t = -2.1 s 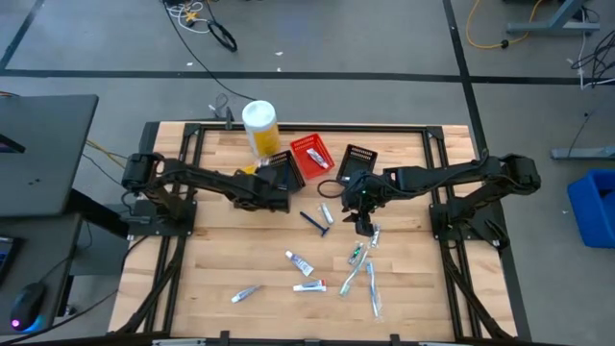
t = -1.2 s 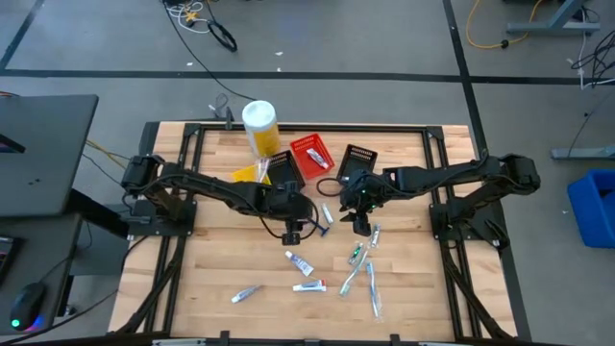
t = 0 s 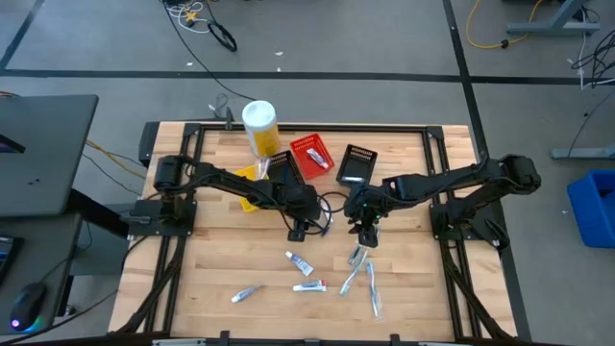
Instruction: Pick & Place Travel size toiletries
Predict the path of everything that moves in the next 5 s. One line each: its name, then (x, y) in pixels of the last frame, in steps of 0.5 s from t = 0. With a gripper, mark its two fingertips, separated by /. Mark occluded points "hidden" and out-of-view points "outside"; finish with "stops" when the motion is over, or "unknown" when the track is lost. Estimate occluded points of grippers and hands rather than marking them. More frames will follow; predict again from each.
dark blue razor: (315, 224) (315, 223) (314, 223) hidden hidden hidden hidden hidden hidden (285, 177) (285, 177)
robot's left gripper: (315, 218)/(314, 227) (311, 221)/(310, 226) (305, 223)/(305, 226) (296, 187)/(297, 189) (288, 164)/(290, 165) (281, 173)/(283, 174) (281, 171)/(287, 174) (310, 192)/(313, 198) (307, 238)/(305, 248) (299, 249)/(297, 261) (298, 253)/(295, 263)

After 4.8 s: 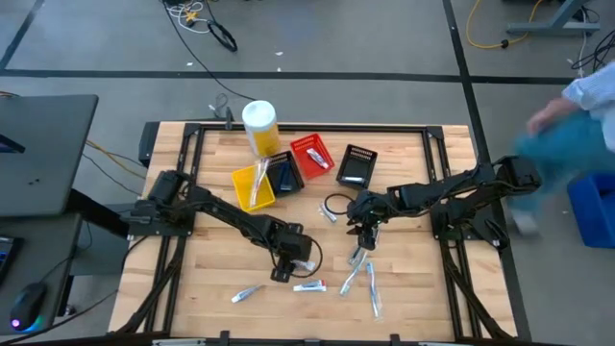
white and blue toothpaste tube: (301, 263) (306, 251) (314, 215) (315, 174) (312, 160) (310, 161) (307, 164) stops
robot's left gripper: (299, 254)/(296, 266) (299, 251)/(298, 255) (311, 205)/(311, 208) (309, 168)/(309, 171) (309, 154)/(309, 157) (305, 155)/(305, 158) (308, 153)/(307, 161) (302, 154)/(303, 162) (285, 175)/(286, 184) (269, 186)/(271, 195) (275, 191)/(277, 200)
robot's right gripper: (348, 233)/(348, 225) (348, 234)/(348, 226) (348, 234)/(348, 226) (343, 233)/(343, 225) (343, 233)/(343, 224) (343, 233)/(343, 225) (343, 233)/(343, 225) (343, 228)/(344, 220) (362, 230)/(364, 222) (353, 220)/(355, 212) (329, 215)/(335, 202)

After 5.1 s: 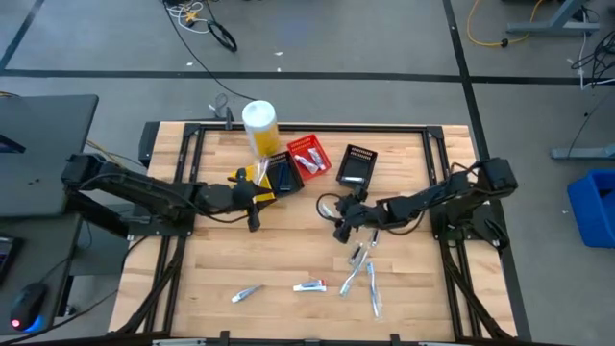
silver nail clipper: (328, 213) (328, 213) (328, 213) (336, 195) (350, 165) (355, 167) hidden (357, 170) stops
robot's left gripper: (275, 191)/(277, 199) (276, 190)/(278, 198) (275, 190)/(278, 198) (275, 190)/(278, 199) (275, 190)/(278, 199) (275, 190)/(278, 198) (275, 190)/(278, 198) (276, 194)/(279, 201) (283, 204)/(285, 211) (287, 202)/(288, 210) (288, 201)/(290, 208)
robot's right gripper: (328, 216)/(334, 204) (328, 219)/(333, 209) (329, 218)/(332, 213) (334, 211)/(335, 208) (355, 172)/(357, 169) (361, 172)/(363, 169) (354, 172)/(358, 165) (345, 179)/(349, 170) (344, 224)/(342, 214) (361, 268)/(355, 258) (361, 273)/(356, 263)

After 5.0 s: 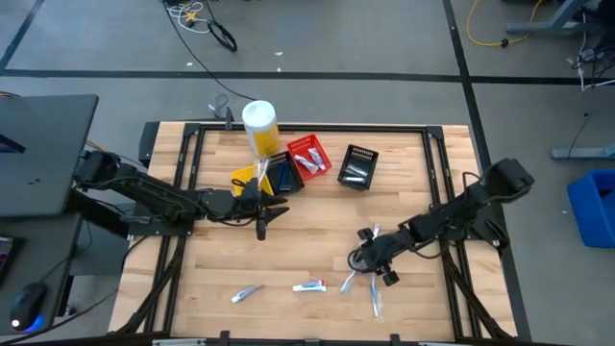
wrapped teal toothbrush: (355, 271) (352, 272) (346, 252) (338, 219) (327, 207) (310, 206) (305, 197) (303, 197) (299, 195) stops
robot's left gripper: (288, 201)/(290, 208) (288, 201)/(289, 208) (288, 201)/(290, 208) (289, 200)/(290, 208) (302, 197)/(303, 206) (303, 198)/(305, 207) (302, 195)/(305, 208) (302, 191)/(305, 205) stops
robot's right gripper: (361, 273)/(356, 263) (356, 272)/(354, 267) (349, 271)/(348, 269) (333, 221)/(333, 219) (326, 207)/(326, 204) (307, 207)/(306, 205) (307, 200)/(307, 198) (308, 202)/(308, 199) (301, 200)/(301, 198) stops

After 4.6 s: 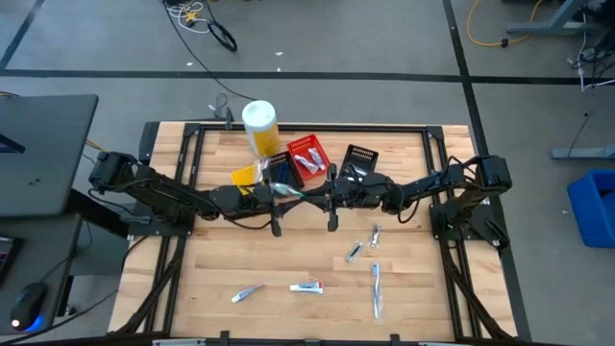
wrapped teal toothbrush: (298, 195) (298, 194) (299, 194) (290, 190) (253, 176) (251, 180) (249, 183) stops
robot's left gripper: (303, 191)/(304, 196) (303, 191)/(305, 200) (303, 191)/(303, 192) (294, 188)/(295, 190) (252, 181)/(253, 182) (248, 183)/(249, 184) (250, 186)/(253, 187) (249, 185)/(255, 189) (265, 181)/(270, 188) (295, 221)/(296, 231) (296, 232)/(297, 242)
robot's right gripper: (301, 198)/(301, 196) (301, 199)/(301, 197) (301, 200)/(301, 196) (318, 200)/(320, 189) (321, 202)/(323, 190) (323, 203)/(325, 191) (324, 204)/(326, 192) (327, 206)/(328, 193) (331, 208)/(332, 196) (334, 226)/(334, 214) (350, 249)/(347, 237)

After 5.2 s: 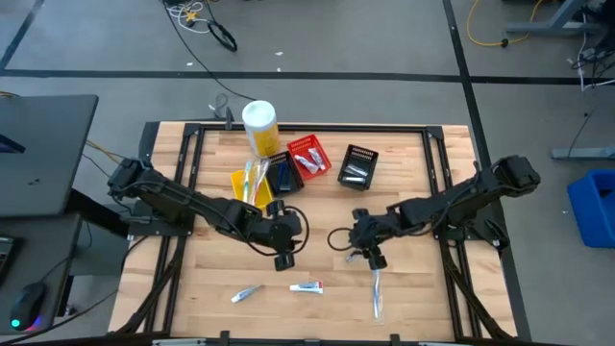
robot's left gripper: (299, 232)/(301, 242) (301, 231)/(303, 241) (294, 247)/(296, 257) (257, 279)/(261, 287) (256, 283)/(259, 291) (258, 279)/(262, 287) (259, 277)/(262, 286) (257, 282)/(257, 283) (285, 248)/(285, 248) (317, 182)/(317, 183) (317, 146)/(317, 146)

